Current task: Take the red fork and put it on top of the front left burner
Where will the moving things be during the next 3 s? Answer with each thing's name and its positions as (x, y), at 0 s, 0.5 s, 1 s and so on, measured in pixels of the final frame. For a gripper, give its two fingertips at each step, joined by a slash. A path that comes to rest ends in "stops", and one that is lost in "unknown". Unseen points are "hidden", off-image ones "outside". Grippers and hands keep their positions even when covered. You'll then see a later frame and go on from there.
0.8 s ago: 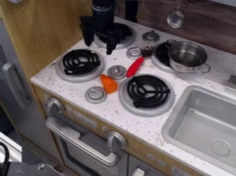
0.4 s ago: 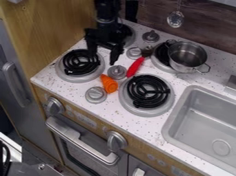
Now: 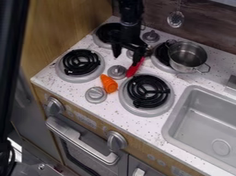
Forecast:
red-handled fork: (139, 62) (139, 62) (139, 62) (132, 50) (111, 41) (80, 50) (79, 60)
black robot gripper: (116, 57)/(134, 66) (124, 60)/(138, 67) (132, 63)/(141, 68) (129, 52)/(136, 56) (108, 42)/(116, 46) (77, 51)/(85, 54) (76, 61)/(84, 65)

